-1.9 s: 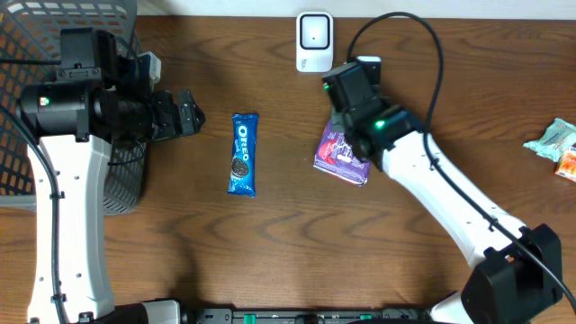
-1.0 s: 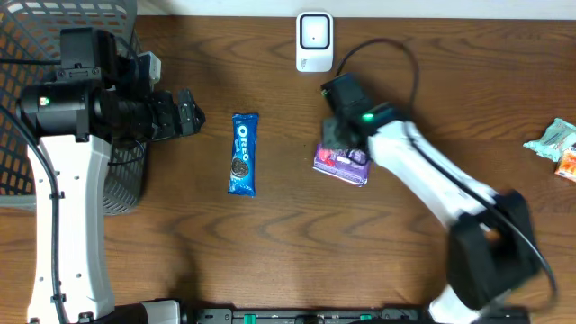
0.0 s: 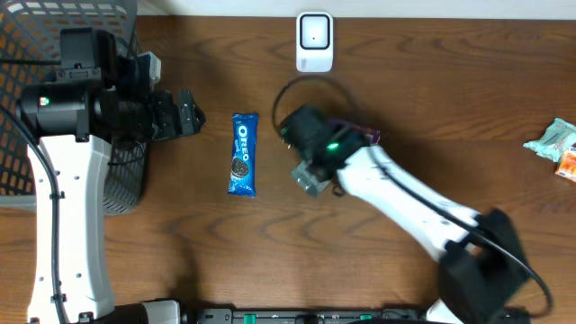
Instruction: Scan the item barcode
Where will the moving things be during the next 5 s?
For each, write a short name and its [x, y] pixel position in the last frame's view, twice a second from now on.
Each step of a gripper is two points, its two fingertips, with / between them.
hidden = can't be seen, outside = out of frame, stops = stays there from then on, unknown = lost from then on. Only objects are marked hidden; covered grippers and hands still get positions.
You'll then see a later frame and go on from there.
purple and red packet: [347, 150] [348, 149] [349, 148] [349, 148] [349, 148] [349, 149] [311, 95] [296, 25] [296, 20] [286, 56] [310, 101]
right gripper: [303, 183]/[328, 162] [301, 182]/[332, 158] [300, 182]/[336, 155] [325, 175]/[348, 158] [334, 170]/[350, 159] [336, 166]/[344, 158] [306, 104]/[313, 100] [293, 34]/[299, 30] [295, 20]/[299, 15] [291, 58]/[293, 52] [314, 96]/[317, 91]

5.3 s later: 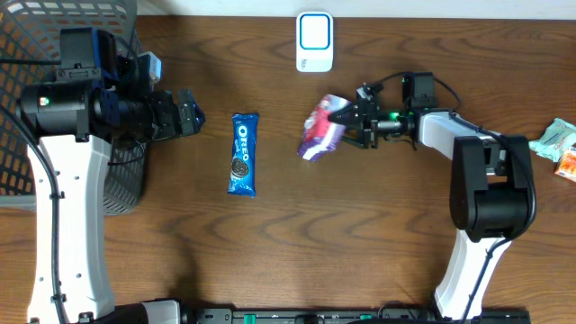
purple and red packet: [324, 128] [347, 140] [351, 140] [350, 140] [346, 139] [342, 129] [324, 81] [318, 46] [329, 34] [397, 38] [498, 81]
right gripper: [328, 119]/[331, 114] [376, 122]/[394, 140] [370, 128]/[377, 125] [357, 138]/[361, 128] [353, 139]/[355, 130] [349, 129]/[351, 124] [334, 86]/[336, 81] [325, 57]/[329, 51] [336, 48]/[340, 43] [401, 52]/[405, 47] [496, 88]/[499, 83]

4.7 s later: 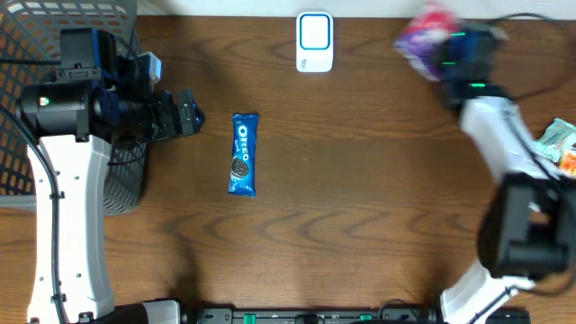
purple and red packet: [429, 41] [544, 108] [543, 130] stops
blue Oreo pack: [243, 154] [243, 154] [243, 154] [243, 154] [243, 154] [243, 154] [243, 154] [243, 154] [243, 154] [249, 149] [270, 141]
right gripper: [432, 54]/[436, 49] [538, 111]/[542, 106] [537, 114]/[549, 126] [429, 96]/[440, 105] [321, 116]/[332, 124] [250, 142]/[260, 149] [235, 159]/[252, 159] [229, 166]/[253, 164] [228, 168]/[252, 166] [243, 163]/[260, 161] [266, 150]/[280, 147]

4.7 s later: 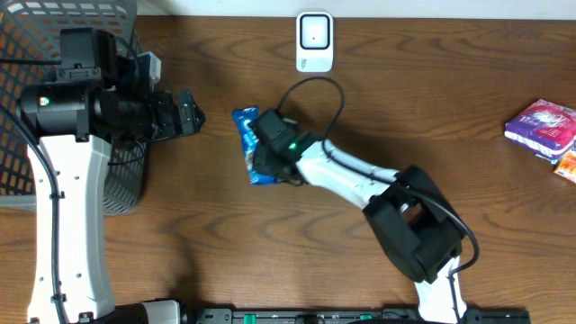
blue Oreo pack: [254, 146] [281, 137] [298, 133] [297, 134] [297, 134] [298, 132] [300, 130] stops
right gripper: [253, 160]/[265, 157] [275, 144]/[290, 139] [286, 141]/[305, 134] [281, 156]/[303, 144] [283, 154]/[304, 144] [291, 145]/[306, 139] [294, 135]/[307, 130] [290, 136]/[308, 130] [285, 137]/[309, 130] [286, 138]/[308, 130] [290, 132]/[307, 127]

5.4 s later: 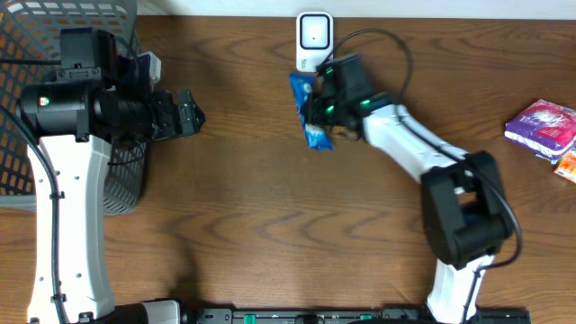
blue Oreo pack: [311, 112] [310, 127] [310, 127] [310, 127] [312, 126] [315, 124] [311, 123] [311, 121] [310, 108] [305, 58] [316, 38]
right gripper: [304, 112]/[311, 108] [309, 104]/[313, 103] [309, 109]/[319, 112] [291, 125]/[318, 123] [296, 127]/[320, 125] [300, 129]/[321, 126] [302, 121]/[309, 118] [300, 114]/[304, 111] [299, 100]/[303, 96] [293, 55]/[298, 51] [309, 38]/[316, 35]

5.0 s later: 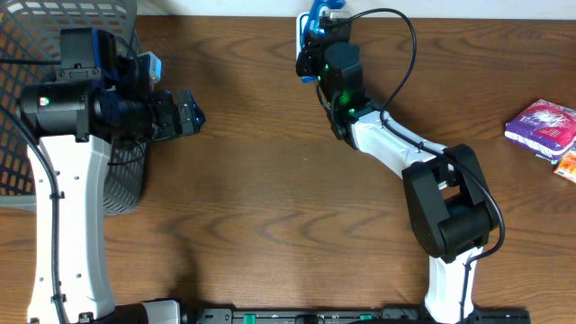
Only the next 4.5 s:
blue Oreo pack: [316, 38] [354, 32] [330, 20] [334, 18] [358, 18] [415, 33] [526, 82] [527, 101] [509, 98] [494, 95]
right gripper: [309, 38]/[316, 35] [347, 33]/[354, 31] [328, 22]/[334, 19] [333, 19]/[339, 16] [356, 16]/[362, 14] [409, 25]/[417, 25] [514, 61]/[526, 72] [520, 87]/[533, 98] [534, 73]/[547, 85] [544, 62]/[559, 75]

